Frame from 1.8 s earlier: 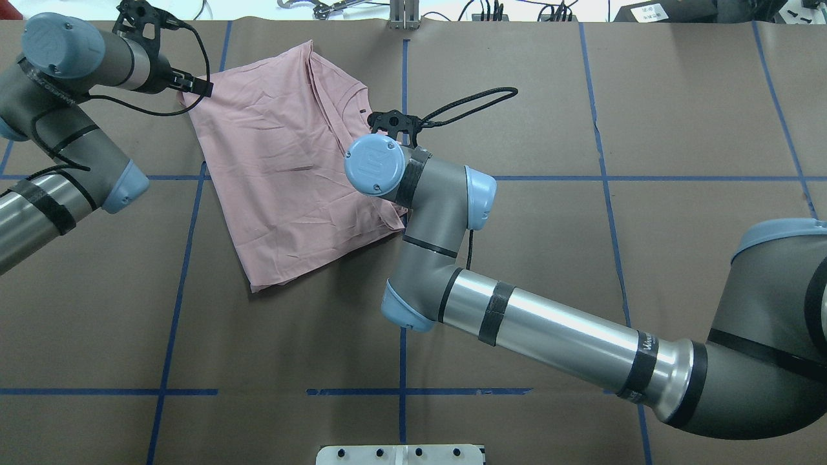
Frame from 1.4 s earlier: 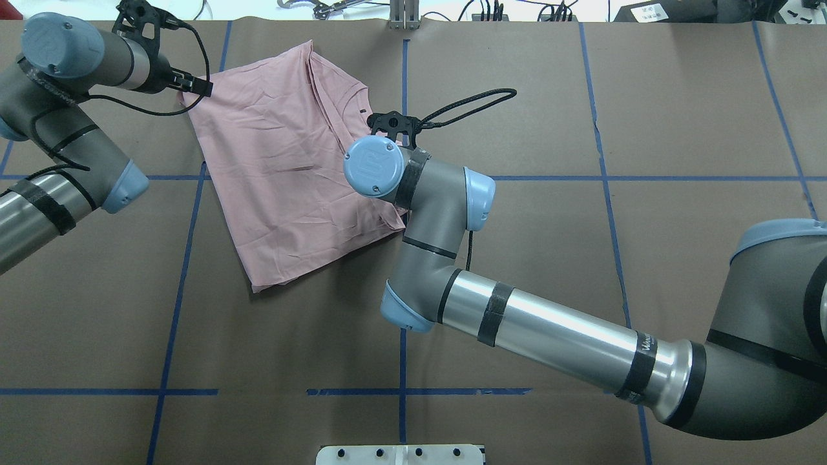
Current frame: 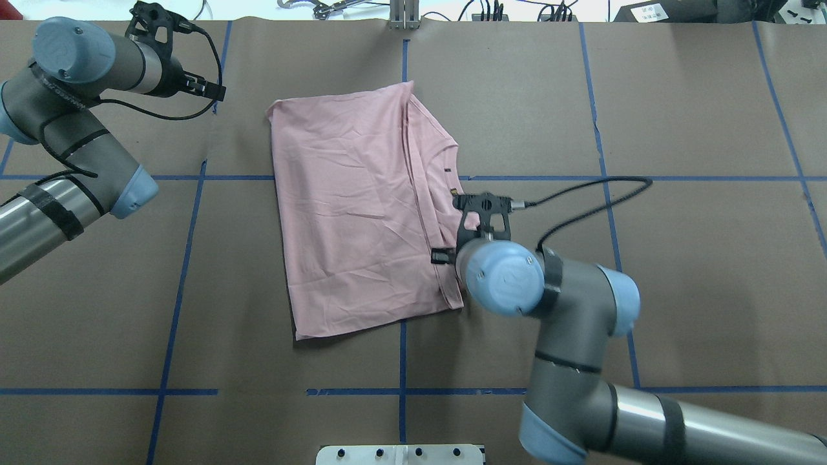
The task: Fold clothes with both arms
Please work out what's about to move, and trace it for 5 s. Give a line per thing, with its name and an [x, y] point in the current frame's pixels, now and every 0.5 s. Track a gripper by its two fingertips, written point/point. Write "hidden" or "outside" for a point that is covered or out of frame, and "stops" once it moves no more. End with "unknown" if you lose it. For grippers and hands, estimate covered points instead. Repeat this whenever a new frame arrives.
pink shirt: [367, 212] [392, 240] [395, 245] stops
robot's left gripper: [183, 78]/[223, 93] [193, 85]/[233, 101] [202, 90]/[241, 106] [222, 144]/[262, 151] [245, 257]/[289, 255] [278, 338]/[318, 329] [292, 361]/[320, 354] [302, 375]/[329, 368] [307, 372]/[328, 367] [302, 366]/[326, 359] [301, 364]/[325, 357]
robot's right gripper: [459, 251]/[460, 251] [477, 306]/[478, 306] [479, 317]/[492, 317] [485, 325]/[530, 327] [480, 330]/[531, 332] stops

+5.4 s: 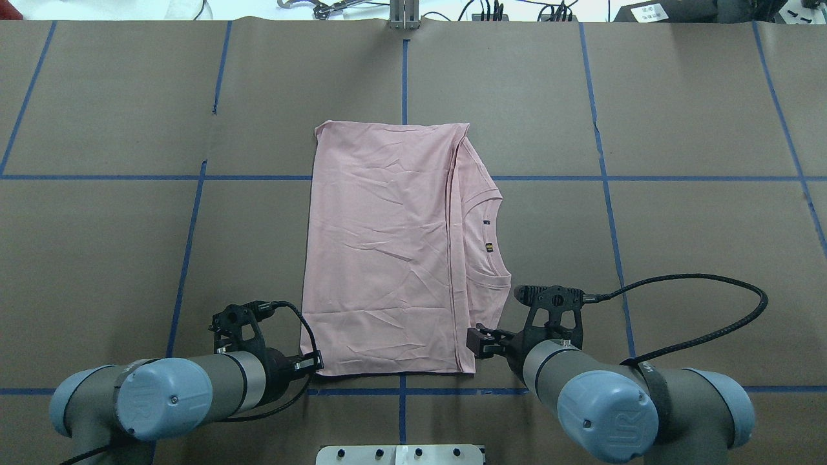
robot's right gripper: [479, 330]/[529, 332] [461, 338]/[508, 344] [452, 336]/[493, 343] [445, 333]/[484, 339] [448, 332]/[484, 338] [450, 331]/[486, 337] [452, 332]/[487, 337] [455, 332]/[488, 337] [459, 332]/[483, 336] [471, 333]/[472, 334] [465, 327]/[481, 329]

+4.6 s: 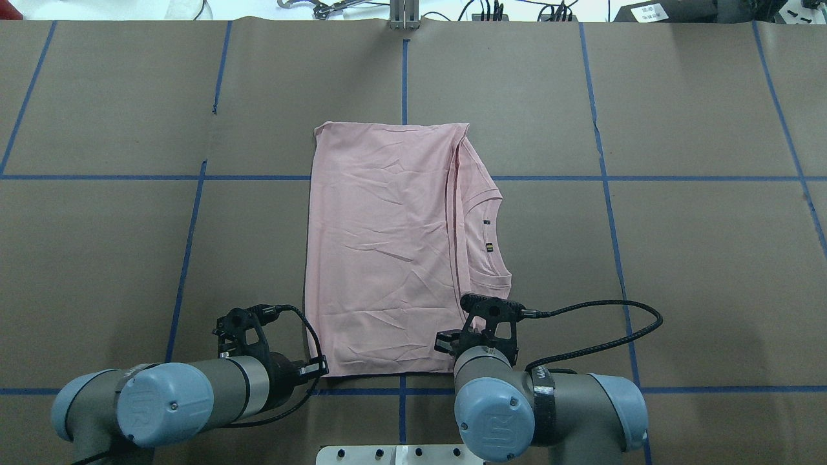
robot's right gripper: [470, 333]/[472, 333] [461, 325]/[487, 330] [457, 327]/[497, 333] [461, 329]/[493, 334] [464, 330]/[491, 335] [476, 332]/[477, 332] [474, 332]/[481, 333] [465, 334]/[495, 338] [468, 338]/[490, 342] [475, 339]/[482, 340] [472, 335]/[473, 335]

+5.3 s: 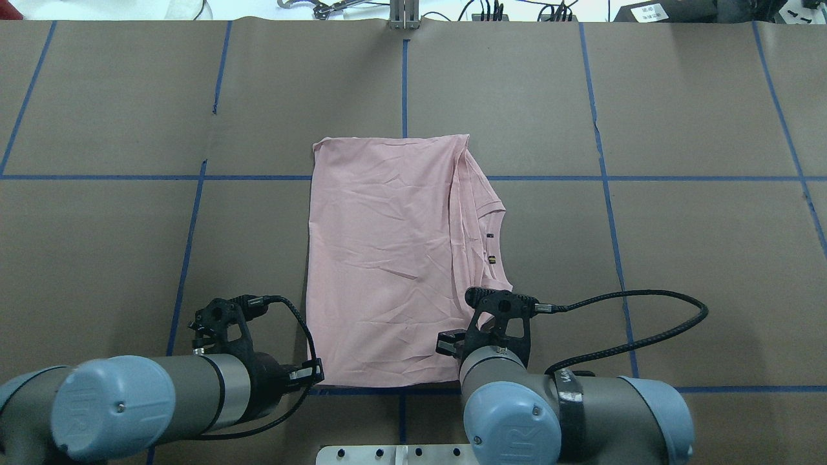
pink shirt: [401, 262] [392, 307] [391, 306] [389, 293] [386, 282] [391, 273] [393, 265] stops
robot's left gripper: [313, 373]/[315, 372] [284, 401]/[286, 401] [288, 346]/[290, 346] [306, 280]/[308, 279] [308, 247]/[309, 247] [300, 235]/[301, 235] [255, 185]/[279, 187] [201, 153]/[248, 169] [87, 128]/[131, 155] outside/[33, 157] outside
robot's right gripper: [474, 334]/[476, 334] [493, 354]/[495, 354] [481, 331]/[483, 331] [463, 265]/[465, 265] [440, 222]/[442, 222] [446, 208]/[447, 209] [440, 180]/[458, 183] [471, 147]/[519, 149] [631, 147]/[686, 135] [776, 188]/outside outside

